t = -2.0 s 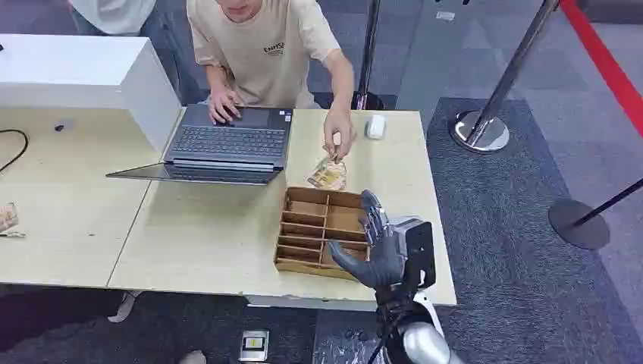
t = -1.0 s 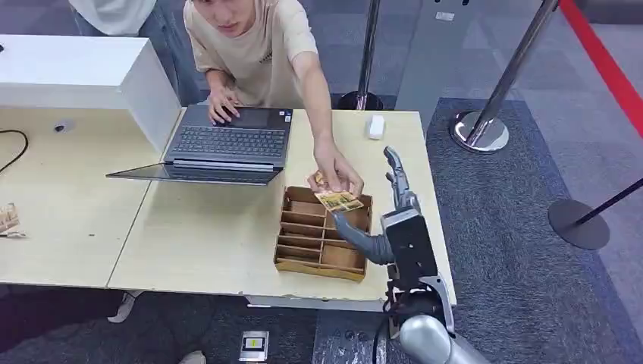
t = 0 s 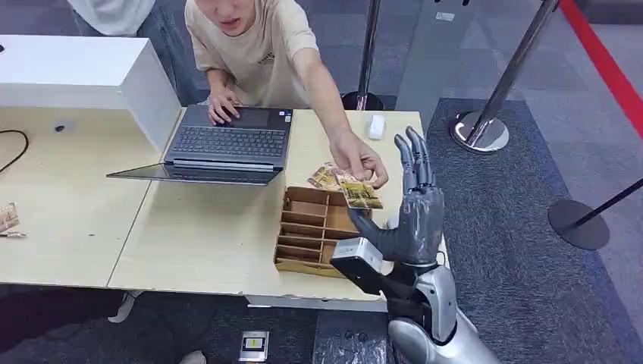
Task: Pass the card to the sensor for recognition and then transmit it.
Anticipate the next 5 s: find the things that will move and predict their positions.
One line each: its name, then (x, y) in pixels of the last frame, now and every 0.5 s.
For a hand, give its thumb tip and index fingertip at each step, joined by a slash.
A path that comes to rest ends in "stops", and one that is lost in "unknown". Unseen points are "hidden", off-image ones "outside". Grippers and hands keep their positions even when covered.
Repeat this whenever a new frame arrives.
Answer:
yellow printed card: (359, 192) (363, 189) (370, 201) (392, 221) (412, 238) (419, 241) (421, 239) (400, 193) (378, 147) (359, 127) (346, 148)
robot hand: (351, 209)/(397, 136) (355, 193)/(356, 177) (364, 200)/(362, 189) (383, 218)/(383, 208) (401, 235)/(405, 226) (409, 239)/(414, 230) (414, 238)/(418, 228) (393, 192)/(396, 181) (372, 146)/(373, 133) (354, 128)/(352, 113) (343, 151)/(340, 133)
human hand on the right: (360, 177)/(375, 186) (355, 181)/(372, 184) (341, 178)/(357, 182) (323, 170)/(337, 180) (311, 167)/(325, 179) (313, 166)/(328, 178) (315, 161)/(329, 176) (314, 157)/(325, 169) (312, 154)/(321, 163) (318, 150)/(326, 157) (333, 148)/(340, 154)

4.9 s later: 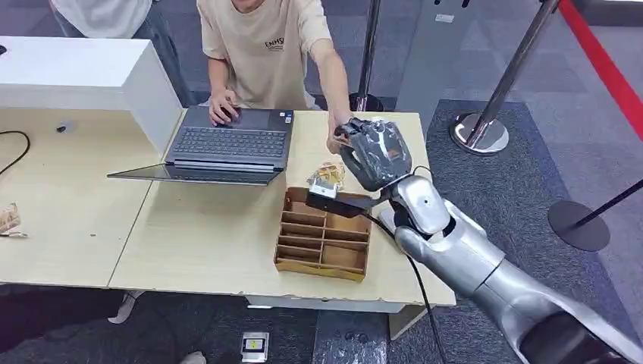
yellow printed card: (347, 141) (345, 175) (344, 210) (343, 244) stops
robot hand: (342, 147)/(338, 131) (348, 166)/(349, 142) (354, 184)/(360, 153) (361, 203)/(372, 164) (363, 206)/(366, 196) (346, 238)/(353, 205) (334, 254)/(344, 211) (328, 261)/(335, 219) (328, 262)/(330, 219) (332, 260)/(331, 225) (333, 255)/(333, 231)
human hand on the right: (334, 147)/(340, 152) (333, 154)/(340, 164) (332, 162)/(340, 175) (331, 169)/(340, 187) (307, 168)/(320, 183) (306, 160)/(314, 177) (311, 159)/(316, 174) stops

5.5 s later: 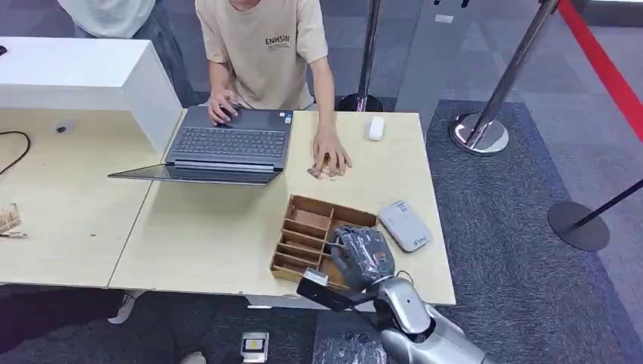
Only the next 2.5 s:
yellow printed card: (341, 246) (342, 237) (304, 136) (316, 119) (320, 129) (320, 130)
wooden compartment organizer: (325, 246) (325, 246) (325, 246) (328, 228) stops
robot hand: (335, 249)/(336, 237) (330, 234)/(331, 219) (303, 123)/(302, 109) (305, 122)/(302, 107) (316, 140)/(313, 114) (323, 154)/(323, 86)
human hand on the right: (313, 158)/(318, 173) (313, 157)/(316, 172) (309, 167)/(311, 180) (300, 149)/(304, 161) (309, 122)/(311, 133) (323, 128)/(323, 136)

